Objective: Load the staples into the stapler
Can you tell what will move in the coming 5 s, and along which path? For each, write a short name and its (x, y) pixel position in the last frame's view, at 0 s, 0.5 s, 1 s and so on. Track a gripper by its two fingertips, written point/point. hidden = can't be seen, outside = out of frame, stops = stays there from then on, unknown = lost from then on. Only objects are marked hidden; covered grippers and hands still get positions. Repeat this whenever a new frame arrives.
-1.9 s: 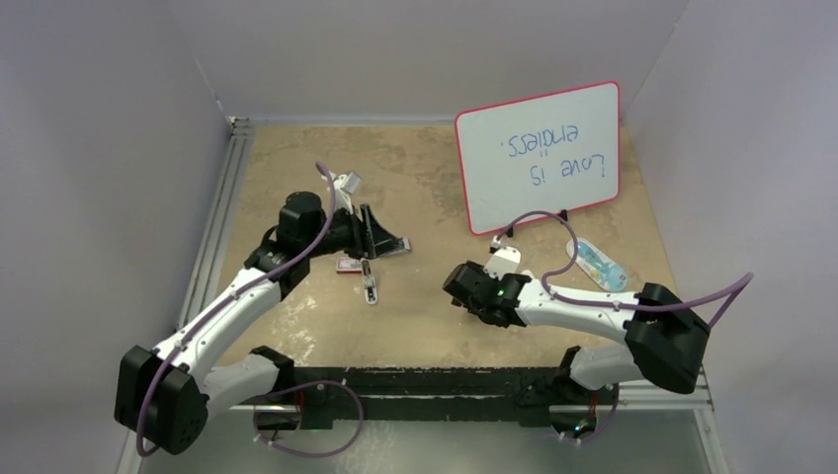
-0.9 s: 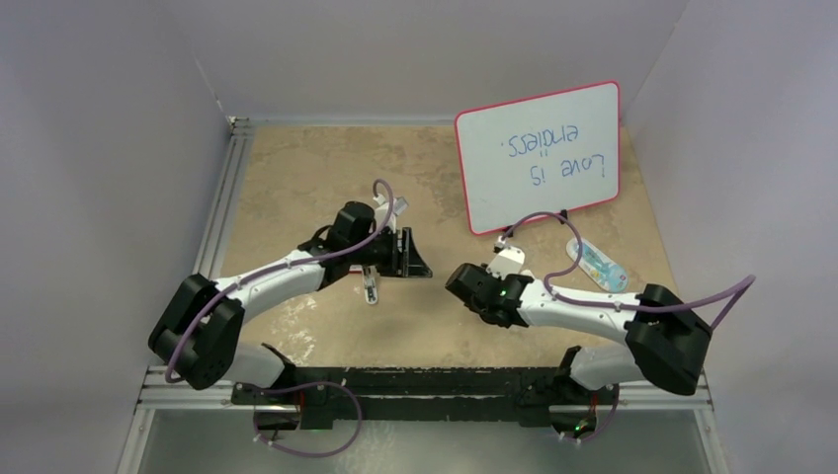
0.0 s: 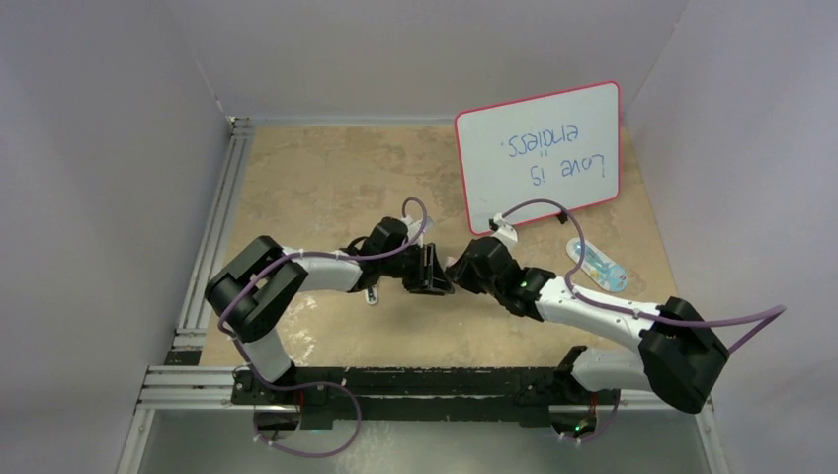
small pink stapler: (452, 270) (448, 268) (448, 266) (449, 264) (450, 258) (451, 259) (452, 265) (451, 264) (450, 263) (448, 262) (442, 256)
robot's left gripper: (445, 291)/(453, 290) (447, 286)/(449, 285) (445, 284)/(447, 284) (444, 281)/(446, 282) (446, 274)/(448, 275) (442, 277)/(444, 279) (436, 290)/(438, 291) (445, 282)/(447, 282) (450, 276)/(452, 276) (448, 279)/(450, 279) (433, 279)/(446, 280)
robot's right gripper: (447, 271)/(453, 274) (445, 271)/(451, 273) (447, 268)/(453, 271) (452, 267)/(458, 270) (458, 259)/(463, 262) (466, 252)/(472, 255) (469, 242)/(487, 248) (464, 238)/(484, 246) (452, 245)/(469, 252) (451, 249)/(458, 252) (451, 244)/(458, 247)

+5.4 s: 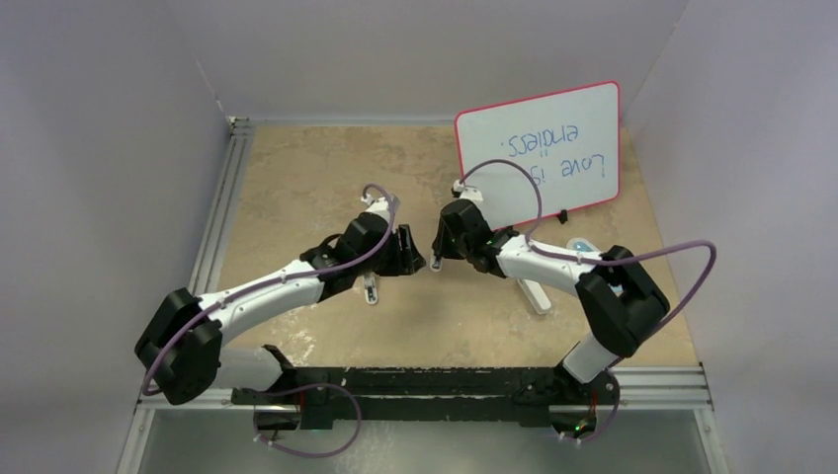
robot's right gripper: (436, 244)/(445, 244) (435, 243)/(444, 242) (429, 243)/(449, 241) (465, 230)/(494, 238) (513, 249)/(540, 269) (502, 257)/(526, 274) (503, 248)/(530, 266) (536, 245)/(553, 276) (523, 259)/(530, 288) (523, 260)/(527, 286) (520, 255)/(526, 280)

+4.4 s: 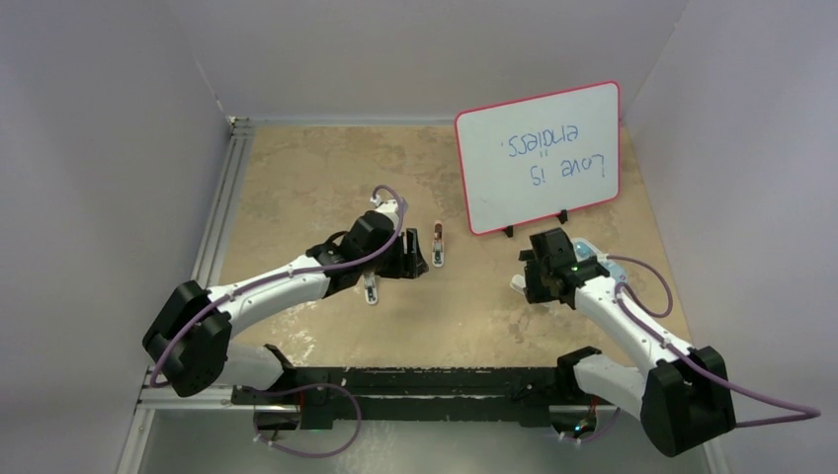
white stapler: (532, 289) (533, 289) (533, 288) (536, 284) (534, 280) (532, 277) (511, 265) (481, 270) (468, 279) stops
robot's left gripper: (407, 266)/(427, 267) (407, 265)/(427, 266) (407, 264)/(427, 266) (406, 264)/(426, 265) (406, 264)/(426, 265) (409, 265)/(429, 266) (427, 271)/(445, 272) (427, 275)/(447, 274) (423, 279)/(443, 276) (421, 280)/(441, 278) (430, 280)/(441, 279)
robot's right gripper: (523, 261)/(527, 287) (522, 258)/(526, 283) (513, 274)/(520, 300) (524, 266)/(529, 294) (532, 273)/(536, 299) (533, 279)/(537, 289) (508, 259)/(516, 266) (466, 279)/(476, 282) (462, 278)/(476, 280) (460, 276)/(480, 278) (465, 288)/(472, 289)

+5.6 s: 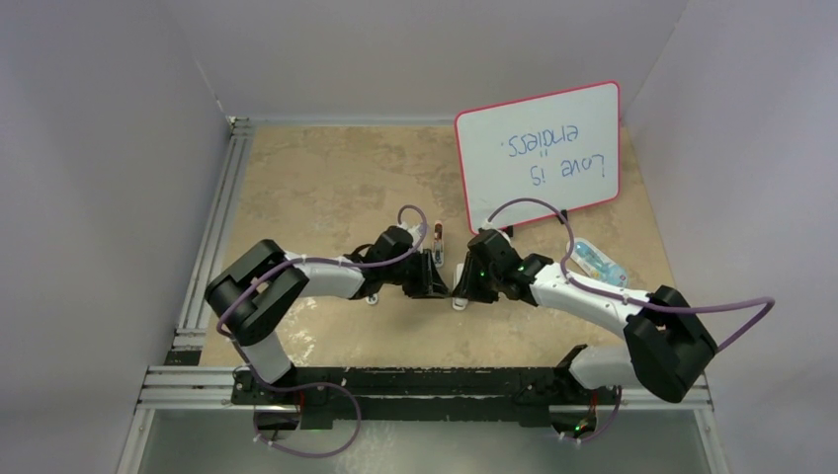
white stapler: (461, 287) (461, 287) (461, 287) (462, 284) (463, 280) (457, 275) (447, 270) (449, 273) (452, 278) (456, 281) (460, 279)
robot's right gripper: (456, 293)/(464, 295) (455, 293)/(463, 295) (459, 288)/(467, 291) (460, 279)/(468, 282) (460, 279)/(467, 282) (457, 277)/(464, 280) (450, 268)/(457, 272) (453, 275)/(460, 278) (457, 283)/(464, 286) stops

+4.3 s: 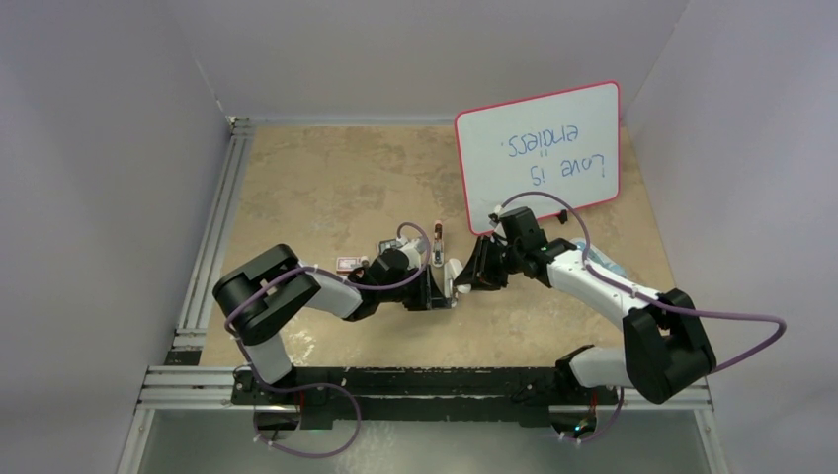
white stapler: (454, 282) (458, 280) (462, 278) hidden hidden hidden hidden (466, 280) (475, 269) (482, 260) (482, 244)
robot's left gripper: (446, 304)/(450, 304) (453, 301)/(455, 301) (454, 299)/(457, 300) (452, 295)/(456, 295) (448, 294)/(452, 294) (447, 294)/(453, 293) (452, 292)/(458, 291) (458, 290)/(461, 290) (471, 280)/(473, 280) (473, 279)/(475, 278) (480, 279)/(481, 279)
robot's right gripper: (456, 283)/(463, 286) (459, 283)/(467, 285) (463, 277)/(471, 279) (455, 280)/(468, 281) (448, 282)/(470, 284) (457, 285)/(468, 287) (457, 286)/(467, 288) (460, 286)/(470, 288) (472, 266)/(481, 268) (475, 251)/(485, 253) (469, 221)/(478, 224)

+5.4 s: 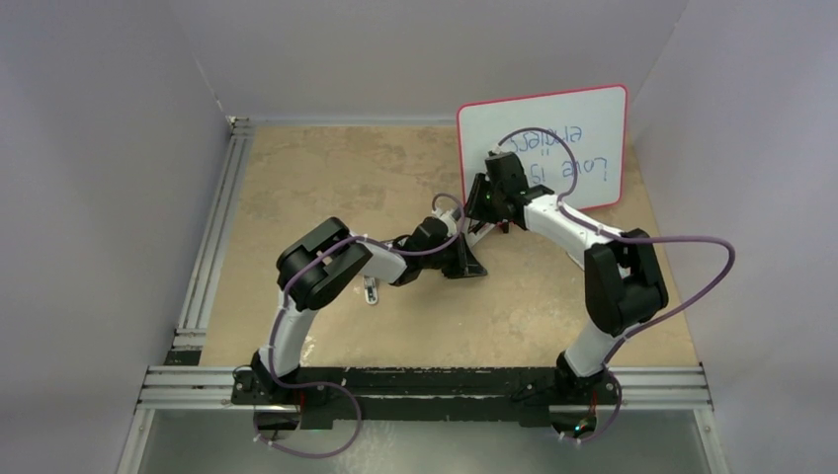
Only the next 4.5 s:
white stapler: (482, 232) (480, 232) (478, 232) (461, 222) (452, 221) (448, 220) (448, 224) (449, 232) (453, 247) (457, 253)
robot's left gripper: (480, 278)/(481, 278) (467, 296)/(472, 296) (444, 286)/(459, 285) (447, 242)/(457, 245) (453, 226)/(459, 235) (456, 226)/(462, 237) (460, 224)/(462, 231) (459, 241)/(460, 247) (467, 262)/(468, 269) (470, 278)/(469, 284)
robot's right gripper: (463, 214)/(472, 216) (479, 227)/(487, 230) (479, 214)/(485, 219) (467, 197)/(470, 203) (460, 199)/(460, 206) (460, 201)/(460, 208) (459, 204)/(459, 211) (455, 206)/(456, 213) (455, 215)/(459, 218) (457, 227)/(461, 227)

